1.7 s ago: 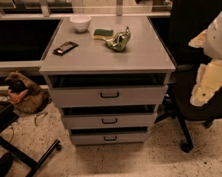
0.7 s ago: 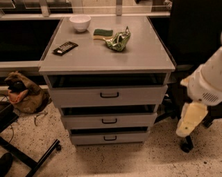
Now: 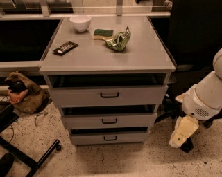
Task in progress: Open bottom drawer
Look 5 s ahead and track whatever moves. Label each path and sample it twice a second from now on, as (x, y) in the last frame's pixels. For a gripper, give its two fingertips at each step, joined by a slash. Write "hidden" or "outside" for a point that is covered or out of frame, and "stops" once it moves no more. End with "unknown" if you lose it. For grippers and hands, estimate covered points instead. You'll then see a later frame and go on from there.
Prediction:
robot gripper: (176, 99)/(172, 145) (174, 108)/(170, 151) (163, 123)/(159, 161) (158, 129)/(155, 165) (148, 134)/(147, 168) (135, 140)/(136, 171) (129, 143)/(130, 174) (126, 145)/(125, 174) (123, 145)/(119, 172) (121, 143)/(115, 170) (124, 138)/(116, 165)

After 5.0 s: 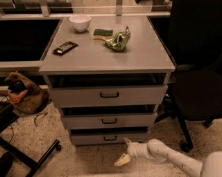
gray drawer with black handle: (110, 137) (110, 137) (110, 137) (110, 137) (110, 137) (110, 137) (110, 138) (110, 139) (110, 141) stops
robot gripper: (124, 138)/(116, 165) (125, 132)/(116, 159) (124, 129)/(114, 154) (122, 128)/(112, 150) (120, 127)/(110, 146) (120, 127)/(110, 147) (120, 127)/(111, 148) (120, 127)/(112, 150) (121, 129)/(114, 153) (122, 131)/(115, 157) (121, 134)/(116, 159)

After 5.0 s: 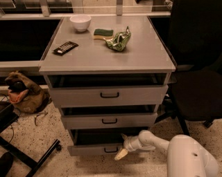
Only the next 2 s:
gray drawer with black handle: (110, 142) (111, 144) (111, 146) (111, 148) (111, 149)
robot gripper: (121, 134)/(116, 159) (124, 139)/(118, 166) (125, 145)/(120, 171) (125, 149)/(121, 175) (126, 150)/(121, 176)

